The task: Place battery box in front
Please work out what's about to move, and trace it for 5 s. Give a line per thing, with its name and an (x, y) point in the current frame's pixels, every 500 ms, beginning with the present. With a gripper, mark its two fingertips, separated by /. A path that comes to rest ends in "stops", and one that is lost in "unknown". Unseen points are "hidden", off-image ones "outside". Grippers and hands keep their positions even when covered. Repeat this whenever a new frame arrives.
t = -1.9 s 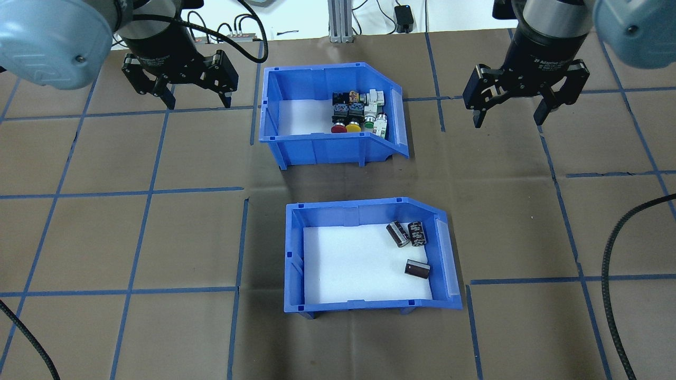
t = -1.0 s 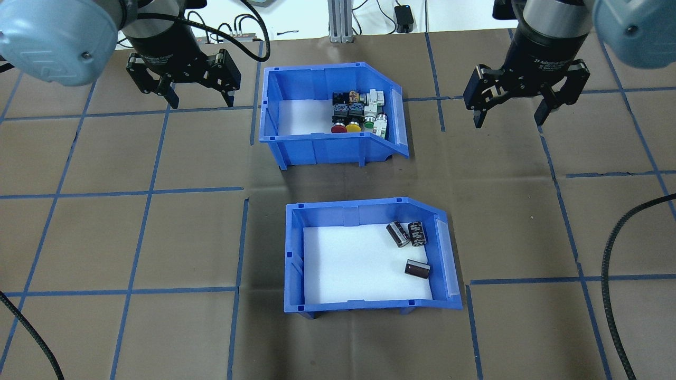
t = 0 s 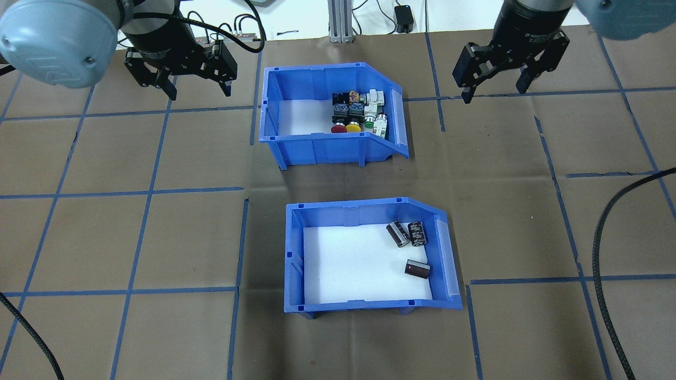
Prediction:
blue bin with push buttons: (332, 114) (332, 114) (332, 114) (332, 114) (332, 114) (332, 114) (331, 113) (333, 106) (362, 79) (427, 54) (518, 43)
blue bin with black batteries: (371, 255) (371, 255) (371, 255) (371, 255) (371, 255) (371, 255) (371, 255) (370, 255) (361, 246) (329, 223) (294, 176)
robot's left gripper: (177, 96)/(227, 92) (180, 110)/(230, 96) (202, 191)/(238, 154) (259, 274)/(277, 225) (309, 321)/(314, 269) (339, 338)/(340, 286) (348, 340)/(347, 290) (365, 315)/(365, 310) (369, 298)/(369, 298) (337, 281)/(337, 281) (293, 224)/(293, 224)
robot's right gripper: (466, 99)/(517, 91) (423, 83)/(464, 64) (391, 90)/(415, 58) (346, 114)/(358, 79) (318, 135)/(326, 100) (314, 150)/(320, 116) (321, 143)/(323, 129) (321, 137)/(321, 134) (339, 114)/(339, 113) (419, 78)/(419, 78) (514, 65)/(514, 65)

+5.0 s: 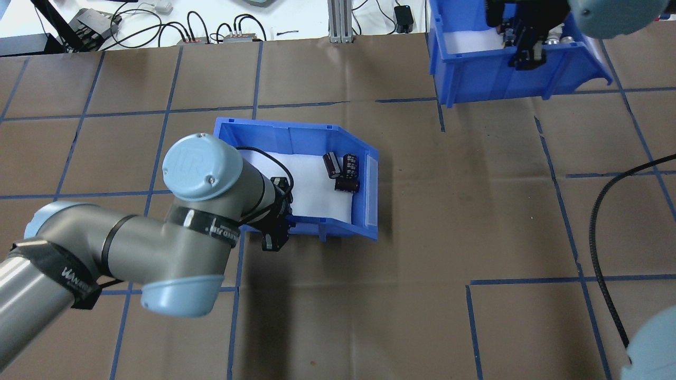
blue bin with push buttons: (517, 42) (558, 80) (561, 118) (556, 131) (549, 147) (533, 188) (494, 206) (455, 216) (420, 220) (396, 221) (390, 227)
blue bin with black batteries: (294, 177) (319, 121) (351, 100) (352, 108) stops
robot's left gripper: (293, 225)/(293, 225) (316, 157)/(316, 157) (350, 136)/(350, 128) (355, 148)/(355, 112) (327, 149)/(334, 110) (250, 157)/(281, 118) (178, 169)/(231, 151) (151, 161)/(207, 160) (131, 152)/(189, 154) (141, 156)/(198, 156) (151, 161)/(207, 159)
robot's right gripper: (512, 65)/(512, 65) (566, 104)/(566, 104) (566, 148)/(566, 148) (565, 166)/(565, 166) (561, 181)/(561, 181) (543, 226)/(543, 226) (496, 250)/(496, 250) (454, 265)/(454, 265) (413, 267)/(413, 267) (386, 268)/(386, 268) (380, 296)/(382, 248)

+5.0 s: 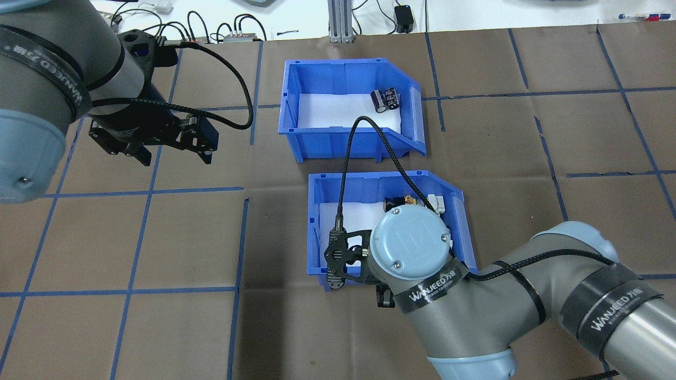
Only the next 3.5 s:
robot's right gripper: (380, 296)/(382, 248) (382, 290)/(384, 242) (402, 266)/(408, 215) (454, 188)/(487, 147) (488, 131)/(543, 115) (479, 119)/(538, 120) (474, 129)/(532, 131) (473, 130)/(531, 133)

